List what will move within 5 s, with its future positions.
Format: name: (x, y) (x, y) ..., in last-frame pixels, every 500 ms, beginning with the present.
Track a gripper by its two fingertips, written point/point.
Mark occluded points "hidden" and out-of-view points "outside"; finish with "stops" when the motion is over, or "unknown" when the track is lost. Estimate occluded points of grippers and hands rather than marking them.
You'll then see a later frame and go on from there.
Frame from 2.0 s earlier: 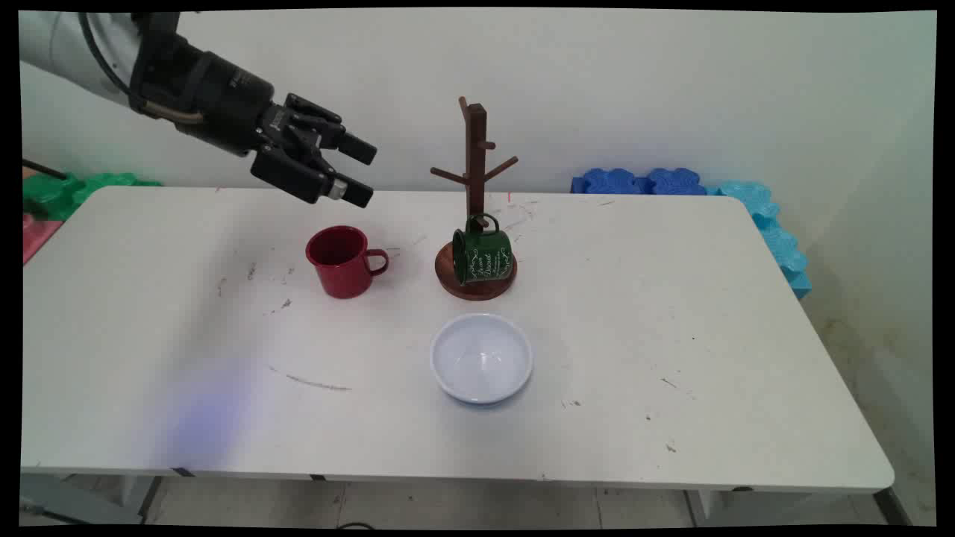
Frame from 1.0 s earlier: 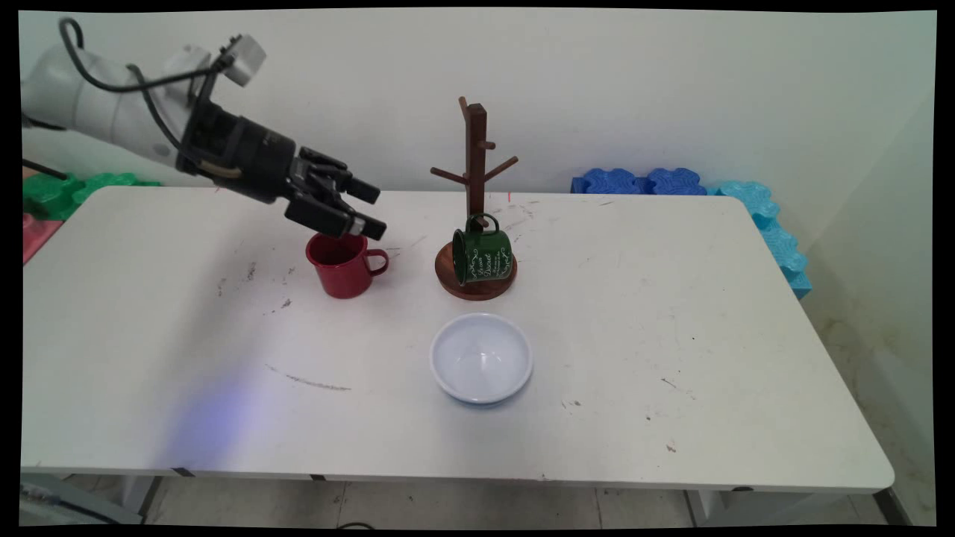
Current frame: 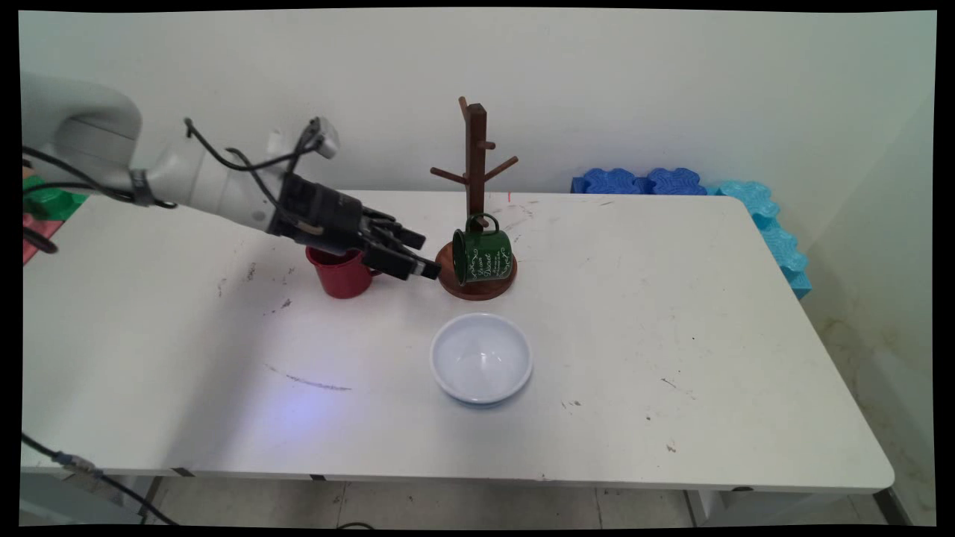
black robot gripper: (437, 272)/(422, 242) (462, 279)/(447, 248) (485, 283)/(468, 252) (497, 283)/(479, 252) (502, 277)/(488, 256) (505, 270)/(498, 263) (507, 269)/(501, 263) (505, 271)/(500, 265) (503, 275)/(498, 268) stops

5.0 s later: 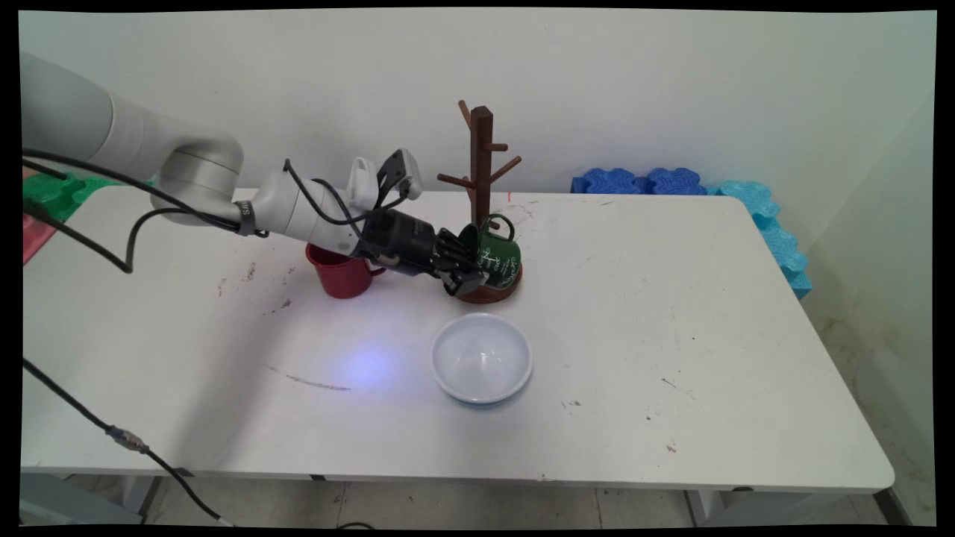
green mug: (491, 257) (495, 259) (493, 257) (475, 250) (448, 247) (415, 253) (382, 258) (354, 266) (338, 282) (326, 294) (322, 301)
black robot gripper: (501, 282)/(497, 274) (504, 285)/(500, 277) (500, 283)/(496, 276) (480, 277)/(476, 270) (449, 275)/(446, 267) (412, 281)/(410, 273) (376, 287)/(374, 279) (347, 296)/(345, 288) (330, 311)/(330, 303) (317, 323)/(317, 316) (312, 330)/(312, 323)

